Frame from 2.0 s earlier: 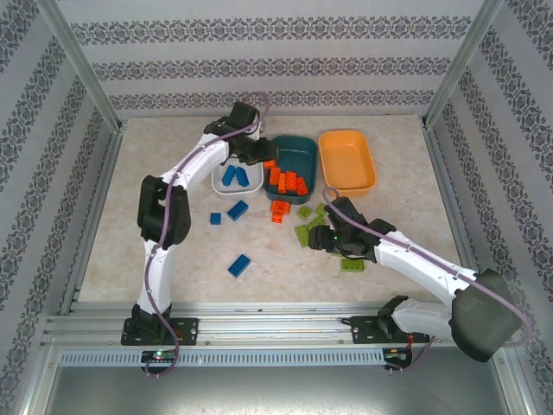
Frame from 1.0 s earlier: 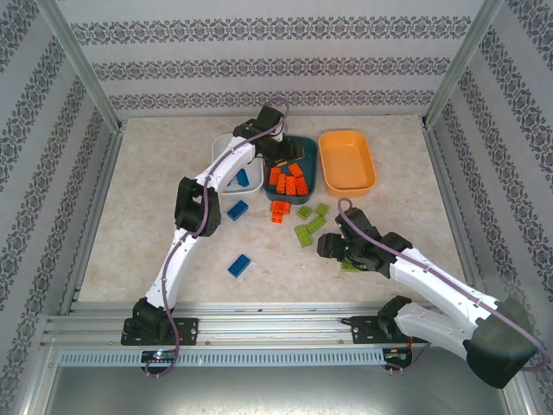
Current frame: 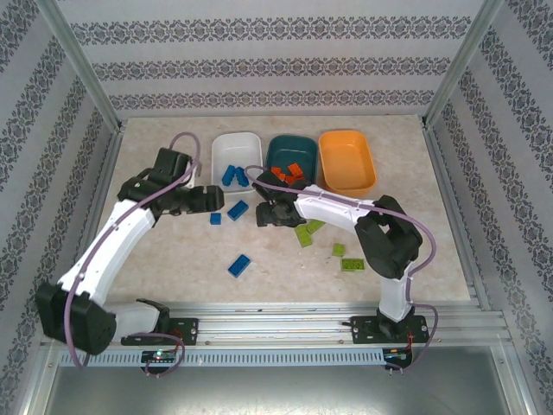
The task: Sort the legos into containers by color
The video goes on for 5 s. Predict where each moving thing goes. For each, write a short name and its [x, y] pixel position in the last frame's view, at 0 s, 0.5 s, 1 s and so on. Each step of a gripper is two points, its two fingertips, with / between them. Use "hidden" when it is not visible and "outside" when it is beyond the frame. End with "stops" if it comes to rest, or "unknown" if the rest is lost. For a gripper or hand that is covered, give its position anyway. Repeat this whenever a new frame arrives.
small orange lego brick: hidden hidden [276, 217] hidden hidden hidden hidden [289, 171] stops
robot's left gripper: [192, 203]/[219, 200] [182, 223]/[208, 221] [184, 228]/[210, 227] [186, 228]/[212, 226] [199, 228]/[224, 227] [219, 235]/[241, 239] [223, 250]/[247, 258] [226, 261]/[248, 270] [229, 263]/[247, 272] [233, 267]/[244, 272] [237, 239]/[246, 243]
robot's right gripper: [265, 219]/[285, 218] [269, 218]/[287, 218] [274, 216]/[287, 216] [275, 218]/[283, 218] [279, 179]/[288, 179] [285, 157]/[292, 158] [281, 156]/[292, 158] [299, 170]/[315, 173] [332, 228]/[356, 237] [353, 241]/[371, 260] [354, 247]/[368, 270]

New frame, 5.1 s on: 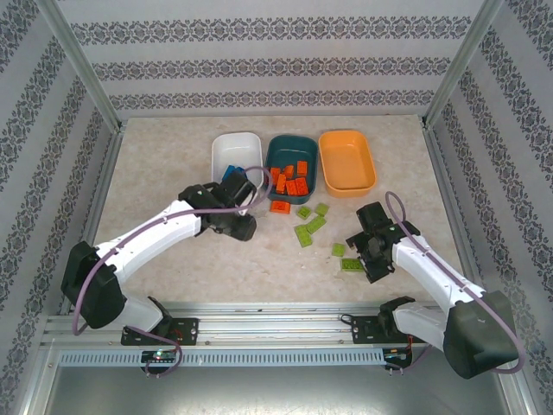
long green lego brick: [353, 265] [353, 265] [353, 266] [355, 271] [354, 251] [351, 213] [348, 175] [344, 171] [340, 176] [337, 179] [337, 179]
robot's left gripper: [239, 227]/[248, 231] [235, 187]/[245, 190] [235, 174]/[244, 176] [229, 176]/[245, 179] [221, 161]/[240, 165] [202, 207]/[224, 209] [198, 224]/[221, 224] [193, 226]/[217, 225] [194, 229]/[218, 228] [202, 224]/[224, 222] [203, 225]/[222, 223]
robot's right gripper: [354, 249]/[367, 273] [351, 255]/[361, 279] [351, 262]/[360, 281] [354, 266]/[360, 281] [355, 265]/[359, 275] [355, 232]/[358, 240] [353, 171]/[357, 178] [330, 155]/[335, 160] [334, 169]/[342, 173] [345, 157]/[362, 164] [335, 213]/[352, 217]

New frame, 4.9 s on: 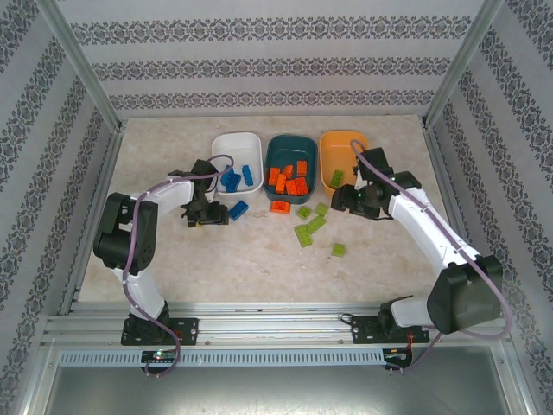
small blue lego brick: hidden [212, 218] hidden hidden hidden hidden [241, 184] [241, 187] [241, 187] hidden hidden
small green lego brick: [338, 250] [338, 250] [339, 250] [340, 250] [340, 251] hidden hidden [349, 152] [340, 161] [336, 158] [334, 157]
robot's left gripper: [203, 225]/[222, 224] [208, 220]/[217, 219] [199, 214]/[207, 213] [199, 166]/[207, 165] [219, 171]/[227, 170] [226, 176]/[235, 176] [225, 177]/[240, 177] [215, 190]/[234, 189] [215, 218]/[240, 220] [222, 212]/[246, 220] [230, 208]/[248, 215]
robot's right gripper: [337, 205]/[354, 209] [332, 234]/[350, 237] [330, 241]/[348, 244] [332, 246]/[346, 248] [337, 245]/[344, 247] [341, 205]/[349, 207] [352, 160]/[359, 162] [348, 145]/[354, 147] [339, 156]/[345, 158] [337, 156]/[347, 161] [349, 164]/[362, 172]

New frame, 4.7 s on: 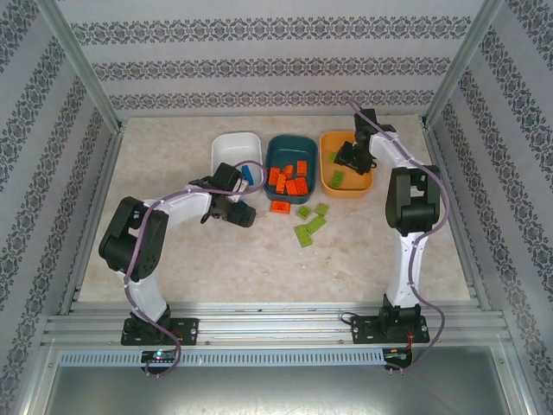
long blue lego brick: [238, 210] hidden hidden hidden hidden [228, 178] stops
long green lego brick: [303, 235] [303, 235] [303, 235] [303, 235] hidden hidden hidden hidden hidden hidden [330, 169]
robot's left gripper: [224, 210]/[248, 219] [233, 209]/[245, 214] [229, 224]/[237, 226] [217, 194]/[226, 194] [226, 171]/[236, 171] [227, 167]/[239, 168] [223, 167]/[242, 167] [214, 171]/[238, 171] [204, 216]/[231, 216] [199, 228]/[229, 228] [200, 228]/[230, 228]
robot's right gripper: [340, 163]/[352, 169] [346, 178]/[359, 186] [303, 232]/[320, 232] [300, 243]/[314, 241] [302, 245]/[310, 244] [316, 233]/[324, 232] [343, 202]/[350, 205] [329, 204]/[336, 206] [330, 172]/[337, 175] [328, 175]/[338, 179] [331, 163]/[348, 169]

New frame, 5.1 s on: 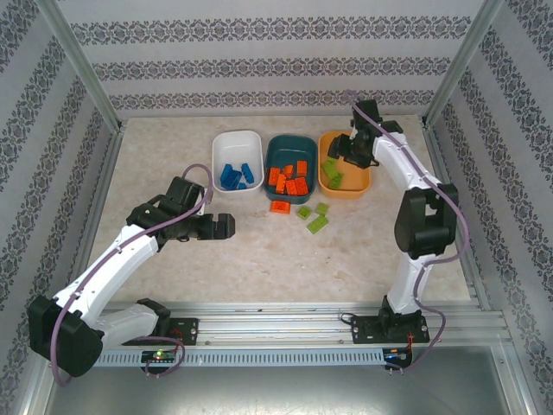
long green lego brick: [317, 224] [317, 224] [317, 224] [317, 224] [317, 224] [321, 226] [329, 232] [330, 232] [331, 233] hidden hidden
robot's left gripper: [201, 229]/[230, 228] [215, 217]/[242, 217] [226, 198]/[251, 203] [232, 183]/[256, 195] [236, 196]/[259, 208] [237, 201]/[259, 214] [244, 202]/[264, 216] [247, 206]/[267, 221] stops
robot's right gripper: [334, 155]/[350, 162] [340, 155]/[359, 162] [325, 208]/[344, 211] [318, 228]/[336, 231] [314, 225]/[333, 228] [314, 224]/[333, 227] [328, 225]/[348, 229] [322, 235]/[340, 237] [326, 234]/[333, 235] [338, 204]/[346, 206] [344, 154]/[352, 156]

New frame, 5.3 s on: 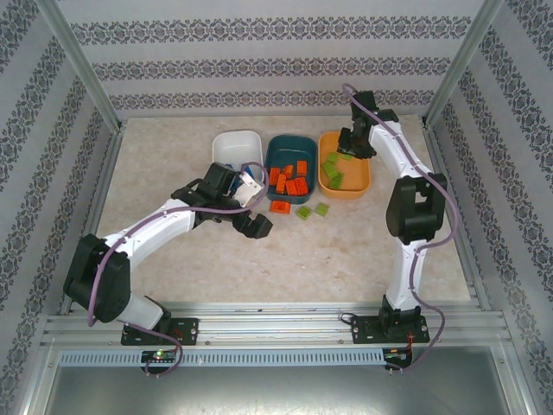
long green lego brick: [347, 151] [348, 167] [349, 171] hidden hidden [349, 173] [349, 173] [349, 173] [349, 173] [349, 173] hidden
robot's right gripper: [345, 151]/[352, 153] [345, 166]/[352, 169] [344, 171]/[354, 174] [343, 169]/[356, 173] [317, 192]/[335, 196] [314, 213]/[331, 216] [316, 203]/[332, 207] [318, 204]/[332, 209] [325, 210]/[333, 213] [330, 213]/[338, 216] [341, 171]/[350, 175]

